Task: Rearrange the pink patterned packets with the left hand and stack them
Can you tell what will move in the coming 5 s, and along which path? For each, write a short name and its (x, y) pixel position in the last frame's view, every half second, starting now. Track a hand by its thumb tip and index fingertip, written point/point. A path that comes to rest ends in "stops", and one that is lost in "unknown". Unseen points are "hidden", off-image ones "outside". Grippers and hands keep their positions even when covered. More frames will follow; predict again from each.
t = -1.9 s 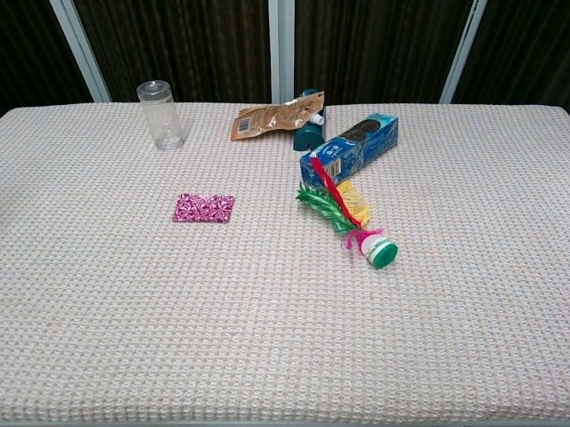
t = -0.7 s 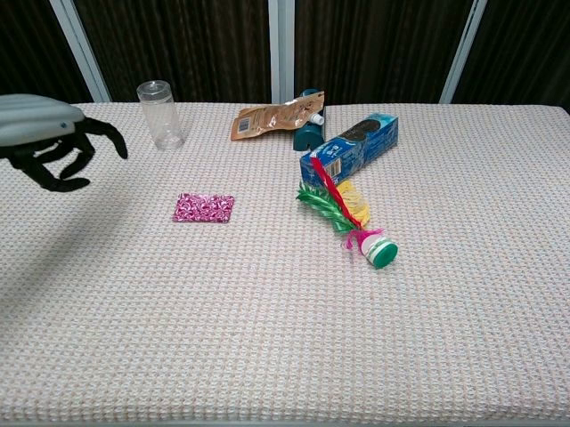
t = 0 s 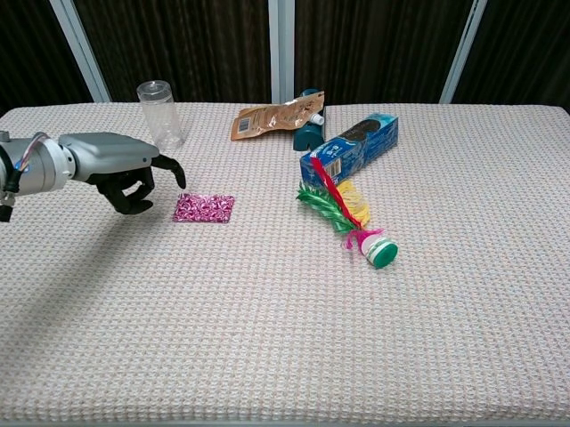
pink patterned packet: (204, 208) (205, 210) (207, 221) (210, 235) (210, 238) (208, 249) (208, 254) stops
pink patterned packet: (204, 208) (204, 209) (205, 210) (206, 211) (207, 213) (211, 220) (212, 222) (195, 220) (158, 221) (137, 222) (132, 221)
left robot hand: (151, 205)/(183, 187) (167, 210)/(198, 197) (169, 228)/(202, 217) (169, 232)/(205, 221) (174, 227)/(206, 214) (174, 240)/(208, 227) (182, 237)/(216, 224) (173, 233)/(207, 220) (137, 235)/(172, 222) (126, 227)/(160, 205) (145, 215)/(175, 180)

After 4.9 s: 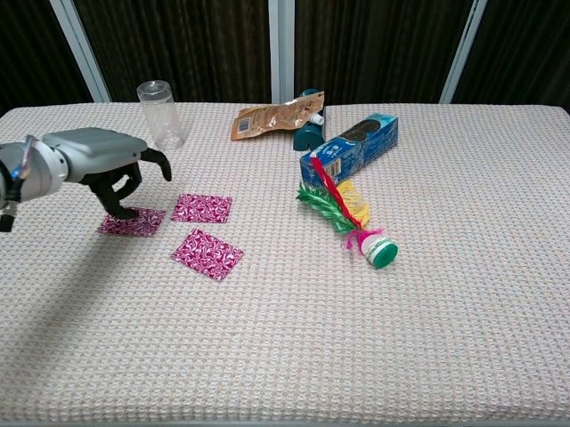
pink patterned packet: (202, 208) (202, 208) (202, 208) (202, 209) (202, 205) (202, 198) (199, 231) (201, 247) (206, 251) stops
left robot hand: (137, 214)/(168, 180) (177, 217)/(202, 181) (188, 226)/(210, 189) (189, 227)/(207, 193) (189, 222)/(203, 192) (184, 212)/(204, 183) (177, 244)/(205, 214) (180, 259)/(207, 229) (184, 262)/(213, 234) (183, 263)/(215, 234) (182, 261)/(219, 228)

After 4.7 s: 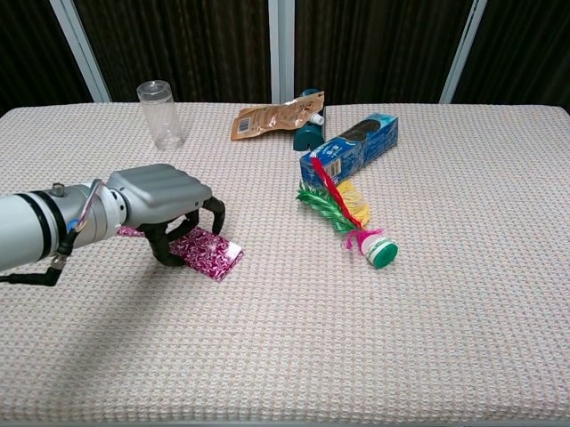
pink patterned packet: (132, 221) (132, 221) (132, 221) (133, 221) (133, 221) (137, 215) (174, 227) (195, 242) (204, 249) (207, 252) (207, 254)
left robot hand: (183, 262)/(216, 234) (182, 259)/(221, 224) (131, 234)/(162, 200) (119, 234)/(142, 200) (121, 238)/(141, 207) (123, 230)/(141, 201) (157, 240)/(181, 211) (177, 253)/(202, 226) (185, 261)/(212, 232) (187, 265)/(216, 235) outside

